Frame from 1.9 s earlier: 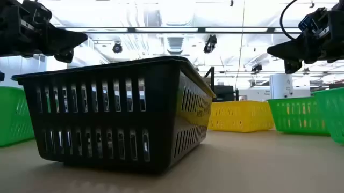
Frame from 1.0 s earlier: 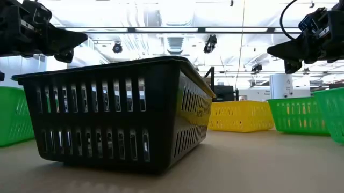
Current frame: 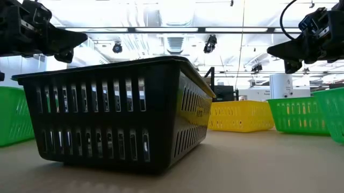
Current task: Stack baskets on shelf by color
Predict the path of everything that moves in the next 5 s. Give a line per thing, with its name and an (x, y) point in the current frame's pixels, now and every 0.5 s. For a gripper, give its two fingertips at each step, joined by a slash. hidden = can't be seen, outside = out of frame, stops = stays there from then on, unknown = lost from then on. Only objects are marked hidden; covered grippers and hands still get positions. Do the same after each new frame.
black slotted basket: hidden hidden hidden hidden hidden hidden hidden hidden (123, 65) (169, 47) (181, 69)
robot's left gripper: (87, 43)/(87, 43) (87, 43)/(87, 43) (86, 13)/(86, 13) (115, 34)/(115, 34) (140, 48)/(140, 48) (144, 48)/(146, 42) (112, 89)/(118, 84) (103, 112)/(104, 114) (122, 57)/(122, 57) (170, 45)/(170, 45) (183, 67)/(183, 67)

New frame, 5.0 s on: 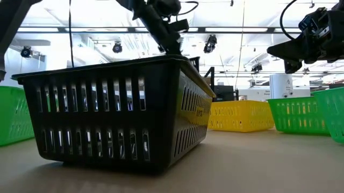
black slotted basket: (181, 69) (186, 70) (192, 71) stops
green slotted basket: (9, 115) (9, 115) (9, 115) (9, 115) (9, 115) (9, 115) (9, 115) (26, 104) (106, 46) (144, 53) hidden
robot's left gripper: (183, 67)/(183, 67) (194, 70)/(194, 70) (193, 56)/(194, 56) (173, 28)/(173, 27) (108, 51)/(108, 47) outside outside outside (101, 29)/(101, 29) (149, 57)/(149, 57) (148, 69)/(148, 69)

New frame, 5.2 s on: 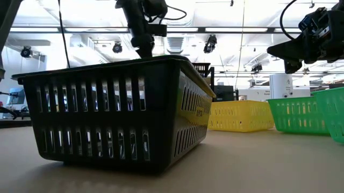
yellow slotted basket: (238, 116) (238, 116) (238, 116) (238, 116) (228, 102) (204, 66) (179, 30) (149, 27) (120, 64) hidden (121, 71)
robot's left gripper: (151, 68)/(151, 68) (157, 65)/(157, 65) (163, 50)/(164, 49) (199, 59)/(199, 58) (226, 90)/(225, 92) (220, 116)/(220, 117) (201, 44)/(201, 44) (139, 24)/(139, 24) (115, 66)/(115, 66) (120, 73)/(120, 73) (129, 61)/(128, 62)

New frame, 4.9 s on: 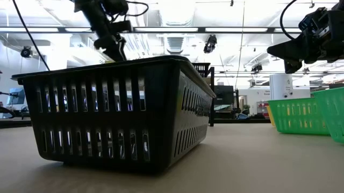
yellow slotted basket: (120, 72) (123, 70) (127, 68) (128, 67) hidden hidden hidden hidden hidden hidden hidden
robot's left gripper: (126, 65)/(125, 66) (134, 59)/(135, 59) (143, 73)/(144, 73) (141, 63)/(141, 63) (149, 48)/(149, 48) (168, 6)/(168, 6) outside (156, 9)/(156, 3) (153, 33)/(153, 32) (149, 42)/(149, 41) (149, 42)/(149, 40)
robot's right gripper: (268, 65)/(268, 65) (268, 65)/(268, 65) (268, 65)/(268, 65) (268, 65)/(268, 65) (268, 65)/(268, 65) (268, 65)/(268, 65) (268, 65)/(268, 65) (267, 56)/(267, 56) (261, 69)/(261, 69) (278, 94)/(280, 94) (283, 116)/(285, 114)

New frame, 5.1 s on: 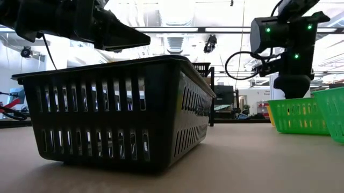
yellow slotted basket: (290, 115) (280, 102) (234, 98) (179, 97) (146, 96) hidden (144, 122) (144, 122) (142, 103) (137, 33) (134, 27)
robot's left gripper: (149, 42)/(149, 40) (151, 37)/(151, 35) outside outside (122, 4)/outside (141, 24)/(145, 23) (164, 64)/(169, 55) (152, 106)/(161, 106) (145, 99)/(145, 99) outside (131, 28)/(131, 28)
robot's right gripper: (283, 119)/(285, 116) (277, 108)/(277, 108) (287, 40)/(287, 40) (200, 67)/(200, 67) (146, 86)/(144, 83) (227, 76)/(223, 76) (248, 75)/(246, 76) (249, 77)/(247, 78) (251, 66)/(248, 66) (258, 70)/(256, 70) (254, 65)/(253, 65)

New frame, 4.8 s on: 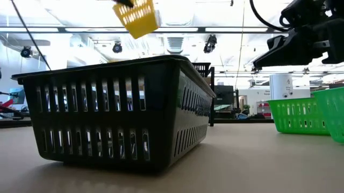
yellow slotted basket: (137, 17) (131, 41) (128, 57) (127, 62) (124, 67) (123, 65) (123, 64) (123, 64) (124, 66) stops
robot's left gripper: (133, 7)/(133, 7) (127, 44)/(127, 44) (126, 52)/(126, 53) (124, 47)/(124, 48) (135, 48)/(138, 48) (137, 57)/(139, 55) (134, 48)/(135, 46) (123, 52)/(123, 50) (125, 56)/(125, 57) (133, 48)/(134, 49) (146, 39)/(148, 38)

